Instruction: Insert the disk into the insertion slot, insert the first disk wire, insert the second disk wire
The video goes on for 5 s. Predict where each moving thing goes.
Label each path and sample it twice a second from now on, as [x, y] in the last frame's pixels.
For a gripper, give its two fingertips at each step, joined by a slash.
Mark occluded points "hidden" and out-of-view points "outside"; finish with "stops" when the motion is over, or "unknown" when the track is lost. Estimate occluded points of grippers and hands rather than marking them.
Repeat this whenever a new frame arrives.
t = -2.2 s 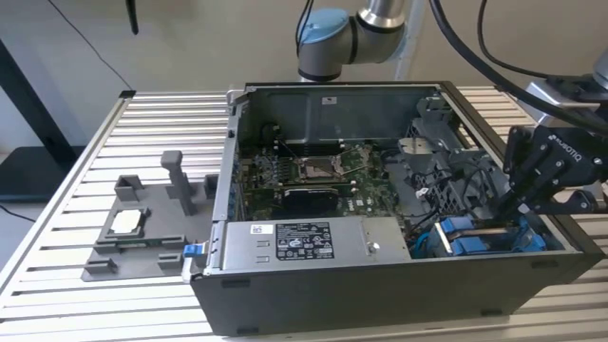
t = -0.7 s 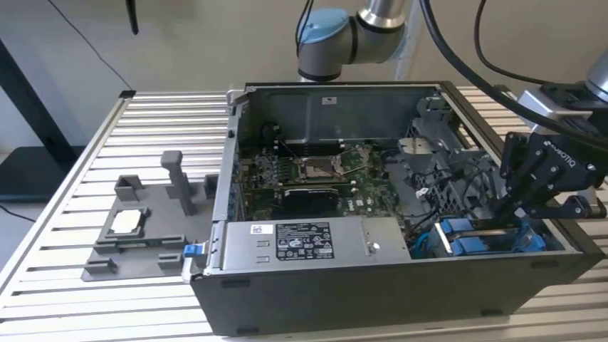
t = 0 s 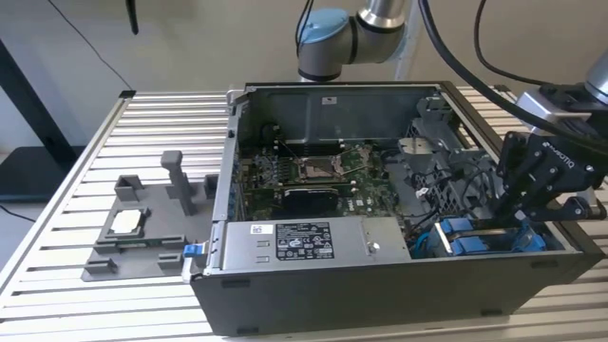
gripper: [498, 213]/[503, 220] [499, 207]/[507, 218] [506, 198]/[515, 209] [511, 191]/[520, 202] [512, 187]/[521, 198] [509, 182]/[518, 193] [504, 178]/[512, 188] [497, 174]/[505, 184] [491, 171]/[499, 181] [489, 167]/[497, 177] [486, 164]/[494, 174]

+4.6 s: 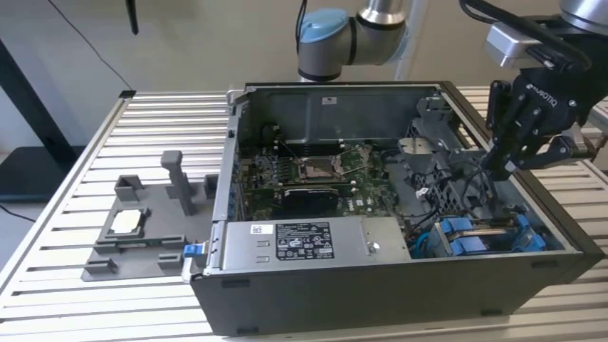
gripper: [489, 167]/[496, 177] [485, 164]/[493, 174] [477, 162]/[485, 172] [470, 159]/[477, 168] [463, 157]/[470, 166] [462, 162]/[469, 171] [459, 162]/[466, 171] [455, 163]/[462, 172] [452, 165]/[460, 174] [453, 166]/[460, 175] [456, 170]/[463, 179]

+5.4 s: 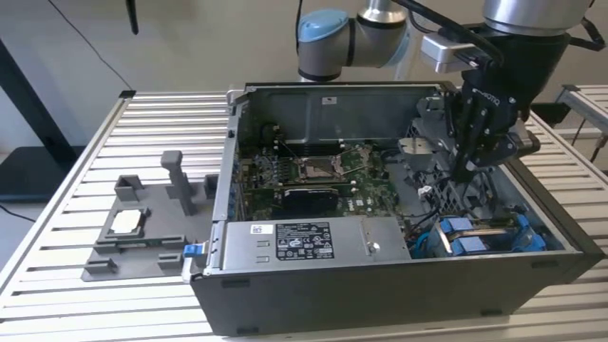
black disk power cable with white tag: [445, 185] [445, 185] [446, 185] [446, 185] [447, 185] [449, 186] [452, 187] [454, 188] stops
gripper: [459, 175]/[462, 178] [459, 175]/[462, 178] [459, 175]/[462, 178] [460, 175]/[463, 178] [463, 177]/[465, 180] [468, 181]/[471, 185] [475, 188]/[478, 191] [480, 194]/[483, 197] [481, 194]/[484, 198] [483, 194]/[486, 197] [487, 196]/[490, 200]

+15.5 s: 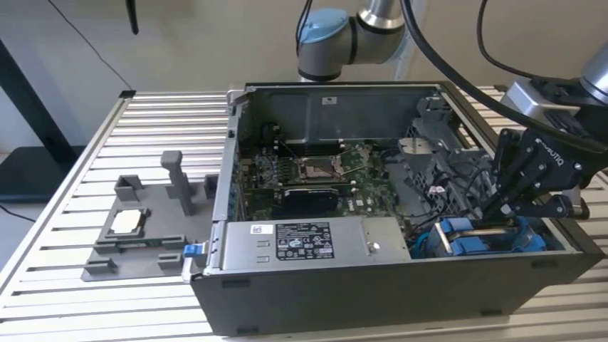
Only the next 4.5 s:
gripper: [488, 211]/[490, 214] [488, 210]/[490, 214] [487, 210]/[490, 215] [487, 209]/[491, 215] [487, 209]/[490, 214] [487, 209]/[490, 214] [486, 208]/[490, 215] [490, 201]/[495, 211] [496, 192]/[502, 202] [498, 187]/[503, 197]

